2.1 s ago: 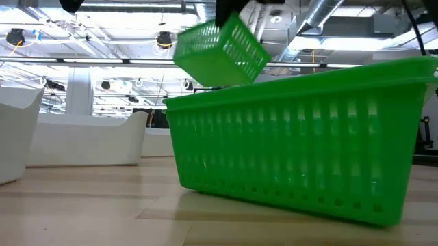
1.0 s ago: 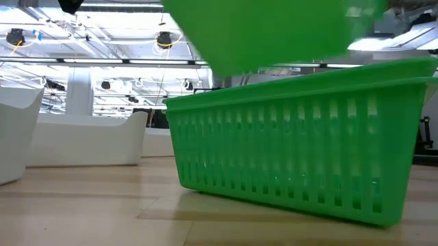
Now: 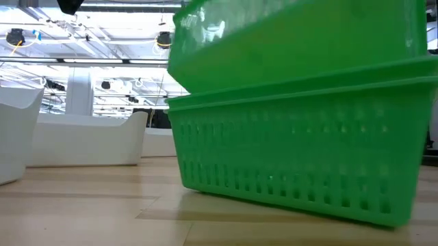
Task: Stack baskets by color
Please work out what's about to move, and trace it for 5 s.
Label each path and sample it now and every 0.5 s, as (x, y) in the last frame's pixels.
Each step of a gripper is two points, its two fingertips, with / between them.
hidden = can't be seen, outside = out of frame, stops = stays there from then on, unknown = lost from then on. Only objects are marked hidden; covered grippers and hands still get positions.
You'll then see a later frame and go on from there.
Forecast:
green slotted basket: (294, 51) (296, 61) (296, 65) (298, 73) (307, 101) (309, 122) stops
nested green slotted baskets: (300, 142) (307, 143) (308, 143) (308, 143) (311, 141) stops
left gripper: (69, 14)/(73, 14) (69, 14)/(73, 14) (69, 14)/(73, 14) (69, 14)/(73, 14) (69, 14)/(73, 14) (69, 14)/(73, 14) (69, 14)/(73, 14) (69, 14)/(73, 14) (84, 10)/(87, 10) (109, 2)/(112, 2) (109, 4)/(111, 4)
right gripper: outside outside outside outside (359, 30)/(370, 38) outside (157, 18)/(175, 36) (150, 31)/(164, 43) (137, 57)/(148, 63) (124, 88)/(133, 90) (112, 98)/(120, 101)

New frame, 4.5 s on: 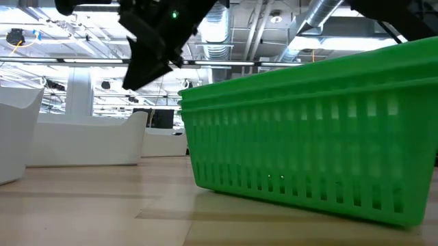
white plastic bin: (81, 139) (81, 139) (81, 139) (81, 139) (81, 139) (85, 139) (92, 97) (78, 45) (62, 14) hidden hidden
right gripper: (124, 88)/(133, 90) (112, 98)/(120, 101) (101, 109)/(107, 112) (89, 119)/(94, 122) (93, 128)/(98, 132) (96, 149)/(100, 153) (103, 109)/(107, 113) (96, 60)/(100, 65) (86, 33)/(90, 40) outside outside

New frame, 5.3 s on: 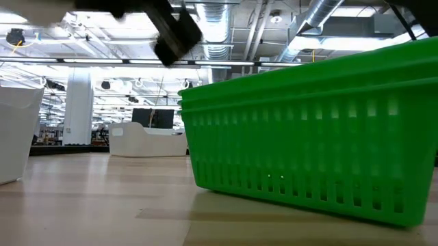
white plastic bin: (27, 1) (24, 14) (34, 31) (39, 43) (40, 53) (38, 57) hidden hidden hidden hidden hidden
white plastic bin: (10, 135) (12, 135) (15, 137) (20, 131) (25, 122) (29, 120) stops
right gripper: (45, 0)/(47, 0) (29, 25)/(27, 33) (68, 60)/(67, 67) (94, 55)/(84, 80) (118, 37)/(95, 88) (120, 39)/(96, 89) (143, 23)/(116, 68) outside (179, 25)/(216, 85) (147, 17)/(181, 59) (142, 0)/(146, 34)

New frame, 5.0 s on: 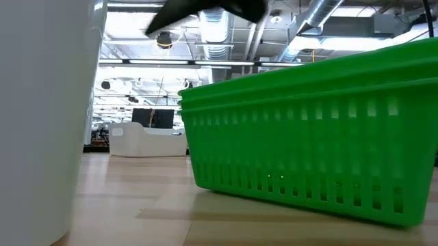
green slotted basket: (309, 122) (309, 122) (309, 122) (309, 122) (309, 122) (309, 122) (309, 122) (309, 122) (310, 122) (315, 124) (323, 126)
nested green slotted baskets: (312, 143) (312, 143) (312, 143) (312, 143) (312, 143) (312, 143) (312, 143) (312, 143) (313, 143) (317, 143) (325, 143)
white plastic bin: hidden hidden (62, 61) (96, 72) (111, 56) (119, 36) (133, 42) (146, 49) (159, 56) (164, 61) hidden
white plastic bin: (32, 120) (32, 120) (72, 120) (99, 120) (99, 120) (99, 120) (105, 120) (111, 120) (118, 120) (127, 120) (137, 120)
right gripper: (142, 0)/(146, 34) (127, 64)/(129, 72) (130, 92)/(134, 101) (94, 58)/(99, 68) (91, 11)/(98, 20) (113, 0)/(120, 7) outside outside outside outside outside

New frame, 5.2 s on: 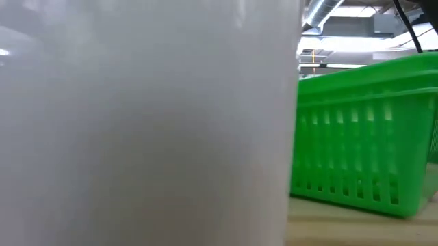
white plastic bin: hidden hidden hidden (51, 96) (46, 97) (41, 98) stops
white plastic bin: (140, 120) (143, 120) (142, 120) (92, 121) (44, 124) (40, 124) stops
left gripper: (105, 12)/(107, 12) (105, 12)/(107, 12) (105, 12)/(107, 12) (105, 12)/(107, 12) (105, 13)/(107, 13) (104, 15)/(106, 15) (103, 19)/(106, 19) (116, 40)/(122, 38) (140, 74)/(148, 72) (147, 109)/(151, 108) (148, 120)/(152, 118)
right gripper: outside outside (192, 0)/(202, 10) (114, 1)/(122, 10) outside (149, 72)/(157, 75) (150, 78)/(159, 81) (176, 61)/(184, 67) (218, 25)/(222, 34) outside outside

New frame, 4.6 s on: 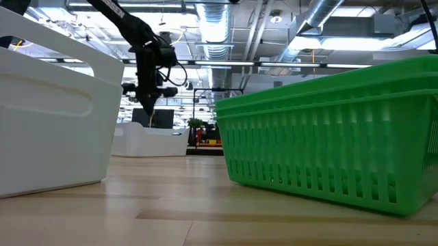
white plastic bin: (149, 141) (149, 141) (149, 141) (149, 141) (179, 140) (208, 139) (216, 140) (216, 140) (215, 140) (222, 132) (204, 75)
left gripper: (149, 116)/(152, 115) (147, 121)/(152, 119) (144, 130)/(149, 129) (143, 135)/(147, 134) (165, 132)/(169, 132) (184, 117)/(188, 117) (175, 38)/(181, 38) outside outside outside outside
right gripper: outside outside outside outside outside outside outside (275, 105)/(288, 109) (259, 127)/(269, 129) (253, 130)/(259, 132) (227, 63)/(231, 65)

